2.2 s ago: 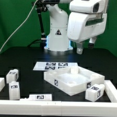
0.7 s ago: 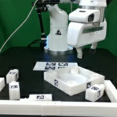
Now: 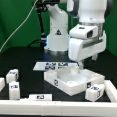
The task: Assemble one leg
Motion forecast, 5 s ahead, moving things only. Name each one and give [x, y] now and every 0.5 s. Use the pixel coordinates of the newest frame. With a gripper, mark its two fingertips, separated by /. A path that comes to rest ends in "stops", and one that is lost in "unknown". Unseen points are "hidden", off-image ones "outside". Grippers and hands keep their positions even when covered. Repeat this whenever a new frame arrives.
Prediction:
white square tabletop: [74, 80] [74, 80] [74, 80] [73, 83] [71, 85] [69, 88] [70, 89] [71, 90] stops
white table leg: [95, 93] [95, 93] [95, 93] [97, 93] [100, 93] [102, 94] [103, 94] [104, 94] stops
gripper: [83, 70]/[92, 65] [83, 78]/[92, 73] [84, 77]/[91, 73] [87, 75]/[88, 75] [81, 75]/[81, 75] [78, 79]/[78, 78] [76, 80]/[76, 80] [74, 80]/[74, 79] [74, 82]/[74, 75] [56, 66]/[58, 60] [54, 66]/[60, 60]

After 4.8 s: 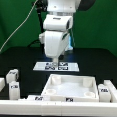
gripper: [56, 66]/[60, 60] [35, 62]/[47, 59] [27, 63]/[44, 61] [13, 63]/[33, 63] [2, 65]/[21, 67] outside/[14, 69] outside/[17, 69] outside/[16, 70] outside/[18, 71] [0, 71]/[18, 73] [3, 73]/[21, 74]

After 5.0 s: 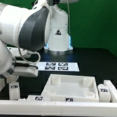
white table leg: [12, 76] [12, 76] [12, 76] [21, 67] [29, 61] [36, 59] [44, 58] [64, 62] [78, 65] [83, 70] [90, 76]
gripper: [3, 73]/[21, 74] [2, 76]/[19, 76] [8, 77]/[15, 77] [14, 69]/[22, 69] [18, 66]/[26, 66] [37, 55]/[46, 56] [40, 55]/[49, 56] [68, 60]/[77, 60] [71, 61]/[80, 61] [81, 67]/[90, 67] [85, 72]/[94, 71]

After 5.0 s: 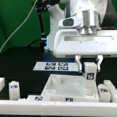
white table leg: [90, 76] [91, 78] [94, 81] [93, 83] [92, 83] stops
gripper: [85, 72]/[94, 71] [86, 73]/[95, 73] [89, 76]/[99, 76] [88, 78]/[97, 78] [82, 76]/[103, 76] [83, 71]/[105, 70] [82, 71]/[104, 70] [79, 73]/[102, 72] [80, 73]/[102, 72] [86, 72]/[96, 72] [87, 72]/[97, 73]

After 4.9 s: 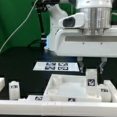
gripper: [87, 72]/[97, 73] [91, 71]/[98, 73] [91, 70]/[102, 74] [85, 71]/[107, 74] [84, 73]/[107, 73] [83, 74]/[103, 72] [89, 73]/[98, 73] [90, 73]/[100, 74] [93, 73]/[100, 76] [91, 72]/[102, 77] [83, 74]/[106, 78]

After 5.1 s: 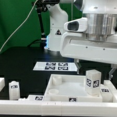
gripper: [82, 74]/[106, 78] [82, 76]/[105, 76] [86, 77]/[102, 76] [90, 76]/[99, 76] [90, 76]/[100, 77] [92, 75]/[99, 78] [87, 74]/[105, 80] [86, 75]/[109, 78] [85, 77]/[107, 77] [84, 78]/[102, 76] [89, 77]/[98, 77]

